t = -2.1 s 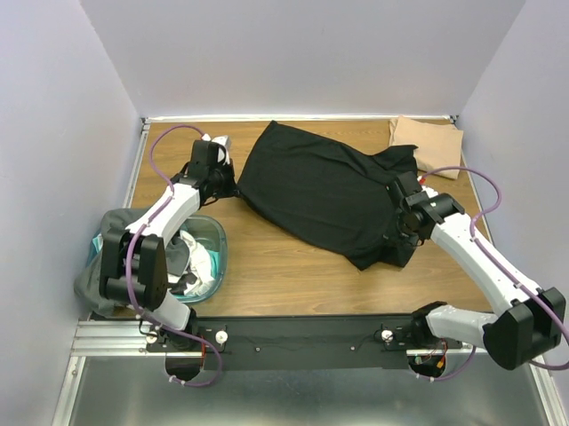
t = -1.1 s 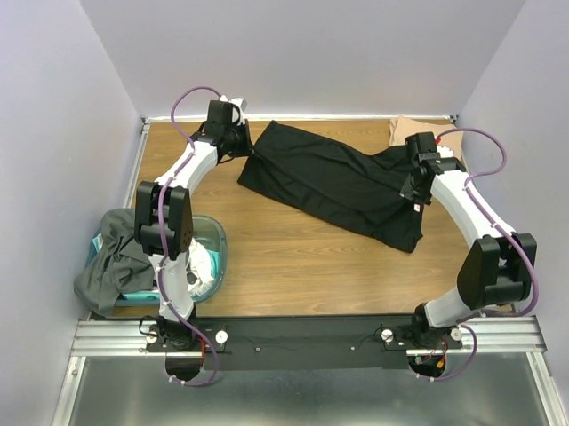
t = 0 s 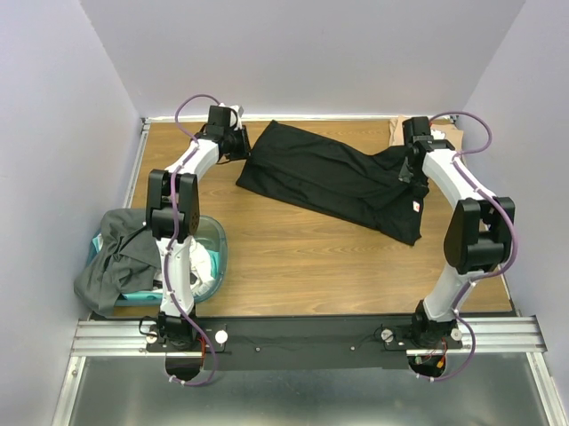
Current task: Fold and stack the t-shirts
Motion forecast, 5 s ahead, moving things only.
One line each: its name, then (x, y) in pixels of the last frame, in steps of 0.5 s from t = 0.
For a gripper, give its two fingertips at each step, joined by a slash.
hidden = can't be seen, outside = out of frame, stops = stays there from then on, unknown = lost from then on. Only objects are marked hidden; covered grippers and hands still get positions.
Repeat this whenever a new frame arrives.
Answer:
black t-shirt: (332, 179) (332, 179) (332, 179) (332, 179) (333, 179) (331, 183) (330, 192) (330, 199) stops
robot's left gripper: (247, 156)/(252, 155) (238, 178)/(249, 176) (236, 181)/(248, 180) (243, 180)/(244, 180) (242, 180)/(242, 180) (234, 187)/(234, 187) (228, 195)/(228, 195) (217, 202)/(226, 201) (239, 184)/(249, 183) (262, 207)/(271, 206) (262, 208)/(271, 207)
robot's right gripper: (413, 185)/(413, 185) (397, 202)/(419, 210) (397, 227)/(415, 236) (401, 238)/(416, 247) (408, 240)/(409, 241) (411, 242)/(411, 242) (417, 248)/(417, 248) (412, 242)/(426, 249) (384, 226)/(396, 231) (373, 233)/(381, 237) (372, 234)/(375, 236)

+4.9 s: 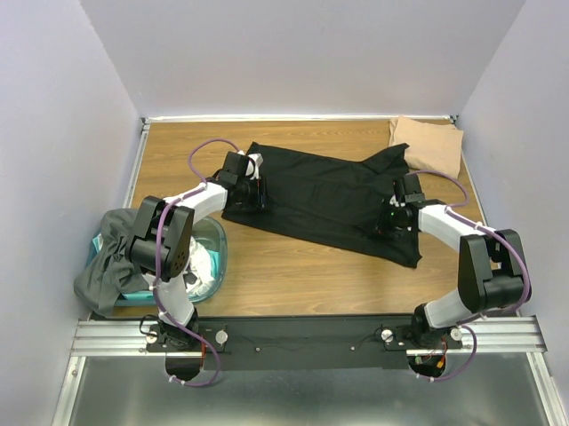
black t-shirt: (328, 201) (327, 201) (327, 201) (327, 201) (328, 201) (328, 201) (329, 200) (331, 206) (332, 208) (332, 209) (333, 216)
robot's right gripper: (371, 234)/(376, 236) (371, 233)/(373, 234) (370, 226)/(370, 226) (366, 209)/(366, 209) (351, 191)/(370, 197) (375, 212)/(399, 222) (389, 236)/(411, 247) (401, 240)/(425, 256) (411, 206)/(435, 222) (388, 213)/(409, 226) (392, 222)/(415, 238)

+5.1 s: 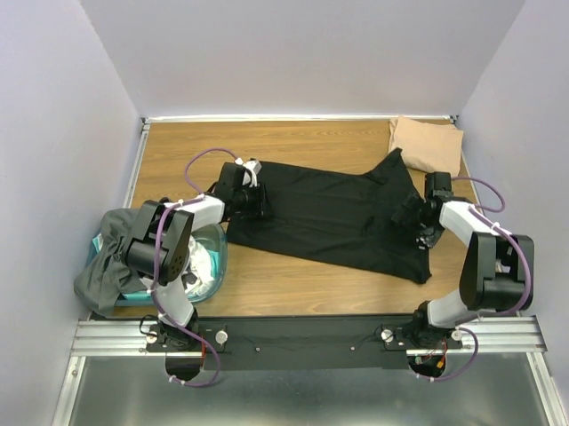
black t-shirt: (333, 217) (333, 233) (333, 235) (333, 235) (333, 235) (333, 235) (333, 235) (333, 235) (333, 234) (337, 222) (343, 210)
robot's left gripper: (263, 212)/(273, 212) (262, 229)/(272, 228) (271, 182)/(282, 182) (256, 175)/(267, 175) (254, 179)/(265, 178) (241, 180)/(252, 179) (237, 172)/(248, 171) (243, 173)/(250, 172) (250, 173)/(250, 173) (255, 157)/(255, 157) (262, 142)/(262, 142)
robot's right gripper: (393, 227)/(416, 243) (394, 247)/(416, 267) (405, 181)/(427, 196) (396, 177)/(409, 185) (396, 171)/(403, 176) (400, 174)/(400, 174) (399, 177)/(399, 177) (399, 177)/(399, 177) (399, 177)/(399, 177) (408, 152)/(408, 152) (415, 135)/(415, 135)

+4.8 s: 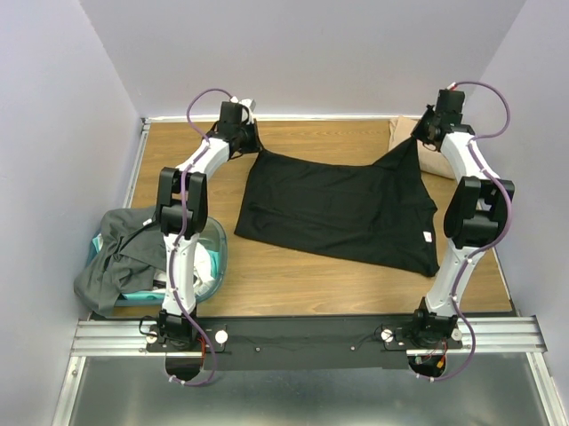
black t-shirt: (343, 209) (343, 211) (341, 217) (340, 219) stops
robot's left gripper: (262, 148)/(262, 148) (258, 155)/(258, 155) (252, 161)/(252, 161) (248, 183)/(248, 183) (237, 187)/(247, 186) (251, 184)/(261, 184) (250, 189)/(260, 189) stops
robot's right gripper: (414, 134)/(414, 134) (417, 154)/(417, 154) (420, 185)/(420, 185) (419, 204)/(419, 204) (408, 221)/(422, 229) (359, 213)/(370, 216) (364, 223)/(374, 225) (378, 223)/(388, 226) (382, 230)/(385, 230) (378, 228)/(379, 228) (366, 232)/(377, 235)

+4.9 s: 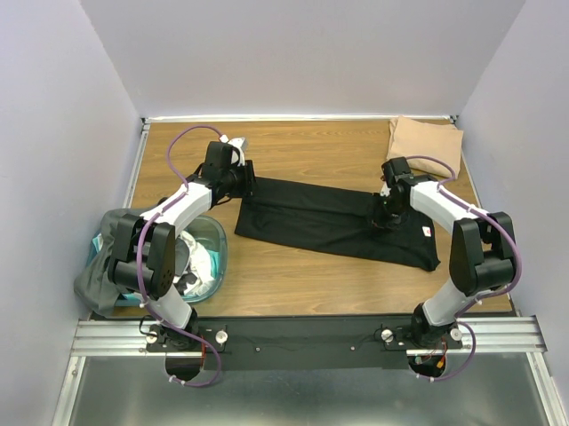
black t-shirt: (338, 222) (339, 222) (340, 222) (340, 222) (340, 222) (337, 222) (337, 222) (337, 222) (339, 218) (336, 217) (325, 219)
robot's left gripper: (249, 190)/(259, 190) (258, 180)/(268, 179) (261, 194)/(270, 193) (261, 195)/(270, 194) (259, 195)/(268, 194) (253, 197)/(262, 195) (257, 178)/(268, 177) (267, 194)/(278, 194) (263, 209)/(273, 208) (263, 229)/(273, 228) (269, 252)/(279, 253)
robot's right gripper: (369, 233)/(374, 234) (389, 198)/(403, 204) (407, 195)/(417, 200) (415, 193)/(424, 197) (420, 196)/(420, 196) (424, 199)/(424, 199) (414, 176)/(429, 184) (388, 193)/(403, 200) (384, 191)/(398, 198) (371, 173)/(385, 179) (341, 165)/(354, 169)

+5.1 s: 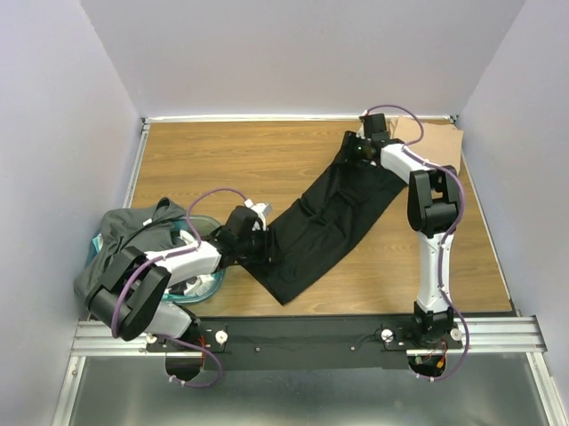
robot's left gripper: (274, 257)/(284, 258) (291, 281)/(300, 283) (307, 296)/(316, 299) (316, 280)/(325, 284) (309, 286)/(319, 289) (321, 283)/(330, 287) (316, 253)/(325, 257) (286, 268)/(296, 271) (282, 285)/(292, 287) (283, 291)/(293, 291) (286, 294)/(296, 295)
robot's right gripper: (334, 163)/(348, 167) (306, 155)/(319, 158) (287, 153)/(303, 157) (298, 157)/(318, 159) (308, 177)/(329, 179) (301, 166)/(322, 168) (302, 164)/(323, 167) (328, 200)/(351, 204) (343, 264)/(365, 271) (349, 286)/(365, 291) (354, 291)/(362, 293)

